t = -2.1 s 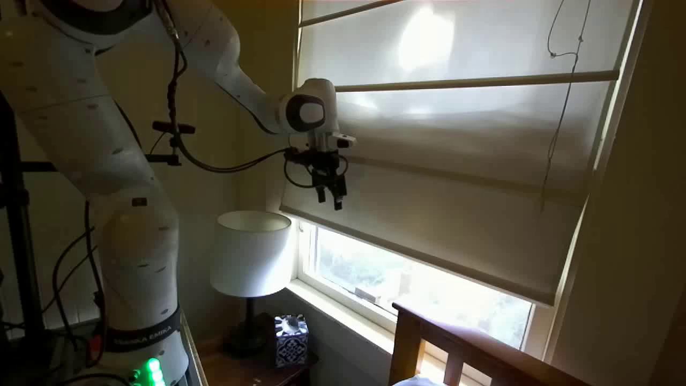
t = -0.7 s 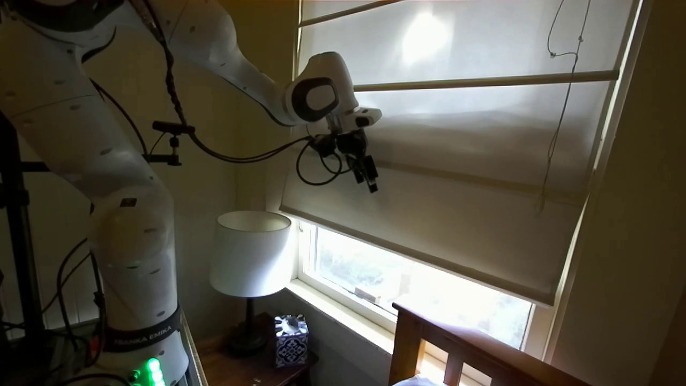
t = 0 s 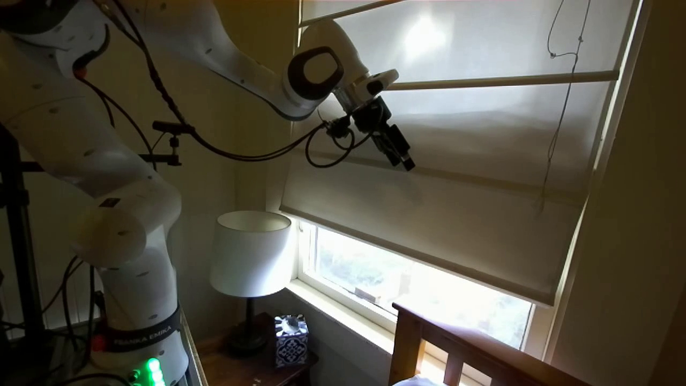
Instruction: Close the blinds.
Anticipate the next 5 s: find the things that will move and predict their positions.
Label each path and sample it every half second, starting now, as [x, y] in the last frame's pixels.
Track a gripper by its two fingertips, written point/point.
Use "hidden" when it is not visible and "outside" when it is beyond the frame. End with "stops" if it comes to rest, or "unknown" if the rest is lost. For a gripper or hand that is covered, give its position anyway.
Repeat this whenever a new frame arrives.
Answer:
gripper: [412, 166]/[399, 162] [444, 165]/[421, 160] [482, 155]/[452, 145] [516, 157]/[475, 149] [548, 134]/[495, 132] [532, 143]/[479, 139] [537, 146]/[480, 145] [555, 149]/[496, 149] [555, 147]/[503, 147] [573, 158]/[520, 156] [561, 164]/[528, 161]

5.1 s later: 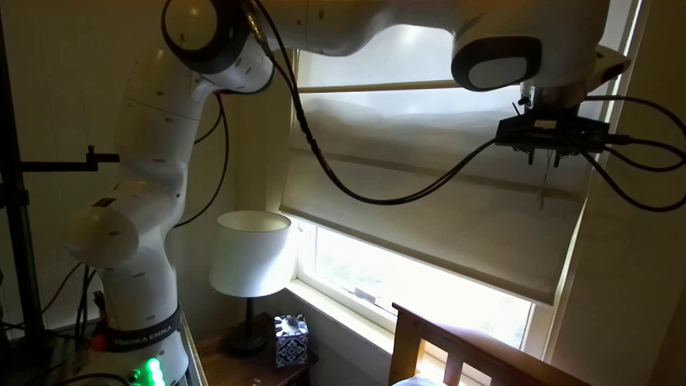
thin pull cord with tassel: [561, 104] [561, 104] [538, 99] [520, 85] [511, 65] [504, 65] [496, 64] [446, 63] [400, 65] [385, 68] [375, 69]
gripper: [556, 164]/[531, 162] [548, 161]/[546, 161] [515, 162]/[513, 162] [448, 134]/[446, 134] [460, 80]/[458, 80] [466, 61]/[464, 61] [446, 74]/[445, 74] [395, 112]/[394, 111] [359, 122]/[358, 122] [354, 122]/[353, 122] [336, 126]/[335, 126]

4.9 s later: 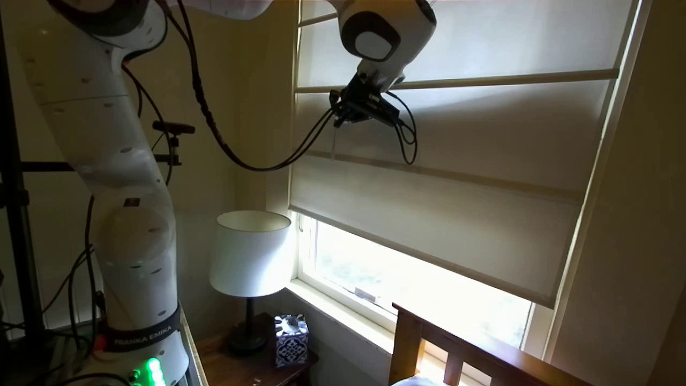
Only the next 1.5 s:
white fabric window blind: [452, 131] [452, 131] [452, 139] [451, 155]
thin pull cord with tassel: [374, 71] [383, 61] [389, 56] hidden
gripper: [339, 126]/[338, 125] [334, 129]/[333, 128] [370, 77]/[369, 77] [420, 22]/[418, 23]

